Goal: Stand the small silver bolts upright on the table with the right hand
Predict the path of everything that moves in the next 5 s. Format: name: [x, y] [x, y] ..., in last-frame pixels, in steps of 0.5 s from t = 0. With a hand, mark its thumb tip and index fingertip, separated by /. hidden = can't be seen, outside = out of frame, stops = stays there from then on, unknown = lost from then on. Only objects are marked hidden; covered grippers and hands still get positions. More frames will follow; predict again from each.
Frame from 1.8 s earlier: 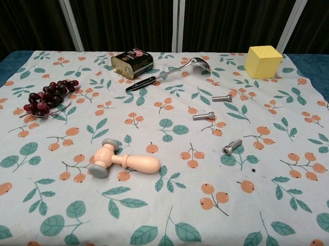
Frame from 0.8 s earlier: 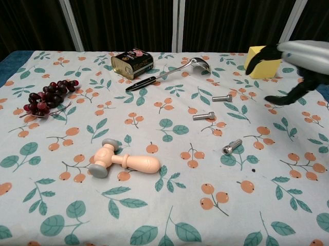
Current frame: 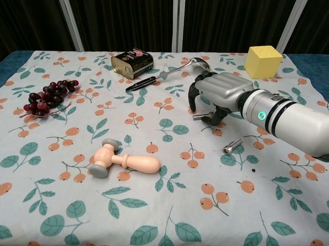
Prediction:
small silver bolt: [204, 116] [204, 117] [196, 114] [192, 112] [195, 110] [198, 109] stops
five-fingered robot hand: [203, 119]/[194, 111] [199, 121]/[194, 117] [191, 117]/[187, 114] [189, 113]/[184, 110] [194, 110]/[189, 106] [198, 107]/[193, 103] [199, 106]/[193, 101] [209, 95]/[199, 85] [227, 90]/[217, 81] [220, 100]/[212, 95] [217, 98]/[212, 95]

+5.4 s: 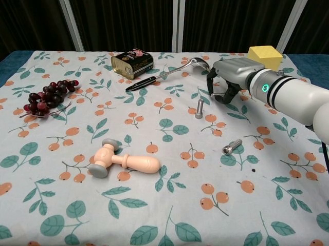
small silver bolt: [232, 147] [232, 147] [232, 147] [232, 147] [232, 147] [232, 147] [232, 147] [232, 147] [234, 144] [241, 139] [248, 133]
five-fingered robot hand: [216, 97]/[211, 94] [216, 95]/[212, 92] [216, 93]/[211, 90] [218, 93]/[212, 90] [220, 86]/[212, 79] [243, 104]/[230, 93] [248, 134]/[234, 123] [244, 143]/[232, 135] [245, 141]/[237, 135] [250, 134]/[244, 130] [256, 128]/[249, 124]

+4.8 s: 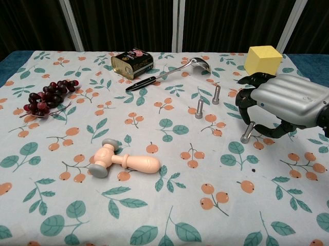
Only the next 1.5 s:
five-fingered robot hand: [256, 127]/[249, 124] [256, 129]/[249, 126] [256, 131]/[244, 124] [303, 94]/[285, 72]

